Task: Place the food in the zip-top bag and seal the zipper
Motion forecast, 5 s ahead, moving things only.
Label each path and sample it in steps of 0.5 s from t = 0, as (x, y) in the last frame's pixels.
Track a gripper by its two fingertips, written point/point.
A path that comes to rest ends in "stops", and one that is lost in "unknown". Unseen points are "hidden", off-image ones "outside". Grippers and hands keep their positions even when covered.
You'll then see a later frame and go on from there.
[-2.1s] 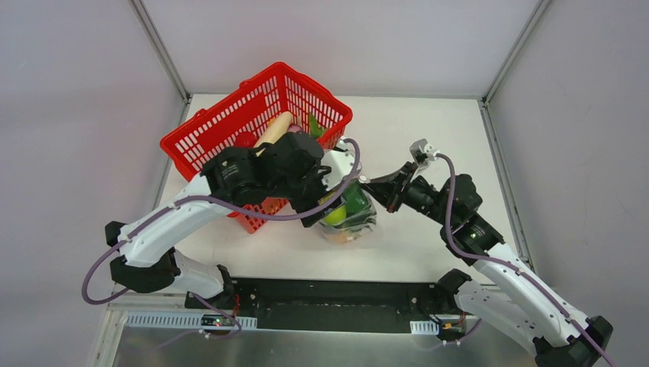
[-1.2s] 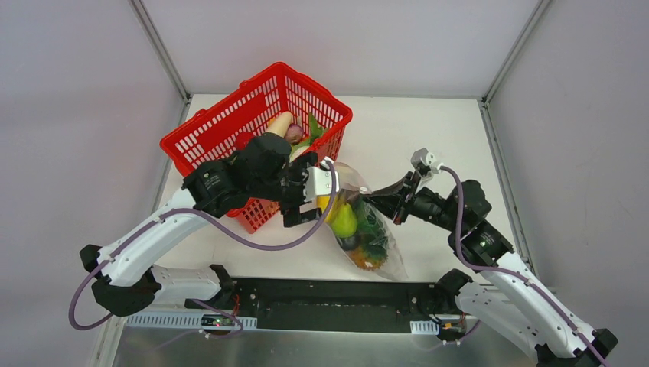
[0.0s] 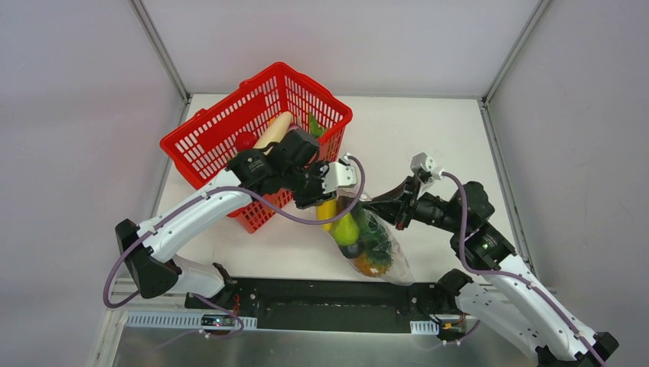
clear zip-top bag of toy food: (362, 233) (355, 227) (345, 221) (334, 215) (329, 211) stops
robot's left gripper: (321, 193)/(323, 203) (314, 189)/(314, 189) (300, 183)/(300, 183) stops
robot's right gripper: (363, 204)/(363, 204) (366, 197)/(366, 197) (359, 196)/(359, 196) (355, 197)/(358, 191) (350, 190)/(356, 180) (348, 181)/(355, 172) (354, 166)/(360, 158) (347, 168)/(351, 158) (337, 161)/(338, 151) (330, 165)/(330, 157) (331, 166)/(331, 161)

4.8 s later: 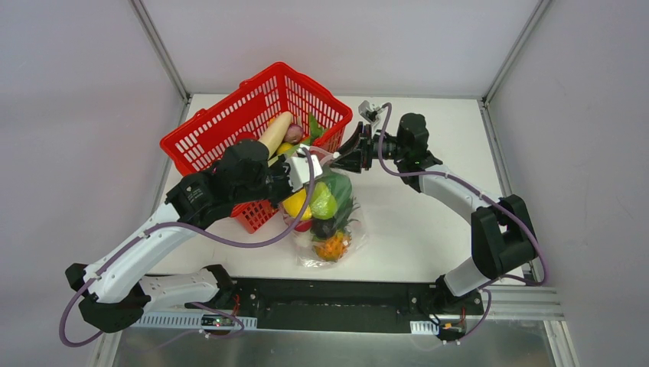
clear zip-top bag of toy food: (326, 208) (326, 208) (338, 188) (341, 208) (342, 212) stops
robot's left gripper: (302, 185)/(302, 185) (301, 184)/(301, 184) (296, 184)/(296, 185) (292, 165)/(303, 183) (339, 151)/(348, 176) (364, 170)/(366, 181) (362, 175)/(362, 175) (360, 177)/(361, 181) (360, 178)/(360, 179) (340, 181)/(341, 182) (315, 190)/(316, 191)
robot's right gripper: (330, 164)/(331, 158) (331, 164)/(331, 164) (346, 166)/(346, 166) (351, 173)/(351, 173) (352, 179)/(352, 179) (354, 181)/(354, 181) (354, 183)/(354, 183) (354, 184)/(354, 184) (355, 183)/(355, 183) (355, 182)/(355, 182) (359, 180)/(359, 180)

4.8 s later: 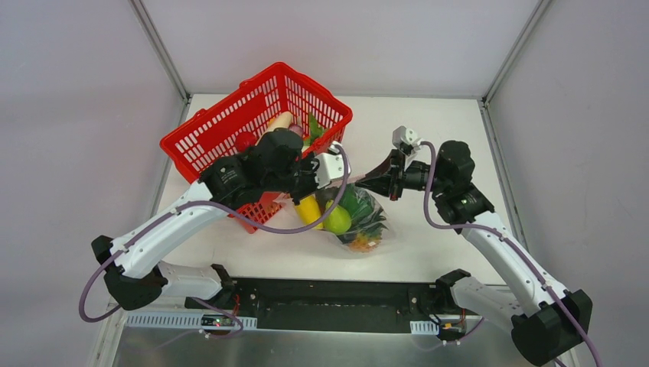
clear zip-top bag of toy food: (344, 215) (336, 214) (328, 212) (327, 212) (328, 213) (332, 211) (337, 207) (375, 161) (366, 174) (364, 211) (366, 214)
robot's left gripper: (323, 186)/(323, 186) (313, 192)/(314, 192) (333, 183)/(333, 184) (338, 187)/(338, 188) (336, 185)/(337, 186) (309, 186)/(310, 186) (295, 185)/(296, 188) (279, 162)/(302, 193) (273, 161)/(299, 187) (275, 160)/(302, 185) (259, 155)/(292, 173)
robot's right gripper: (356, 182)/(356, 182) (362, 175)/(362, 175) (365, 184)/(372, 161) (351, 197)/(352, 179) (346, 188)/(346, 188) (352, 185)/(352, 185) (354, 182)/(354, 182) (386, 141)/(386, 141) (363, 180)/(363, 180) (365, 202)/(368, 190) (384, 159)/(413, 146)

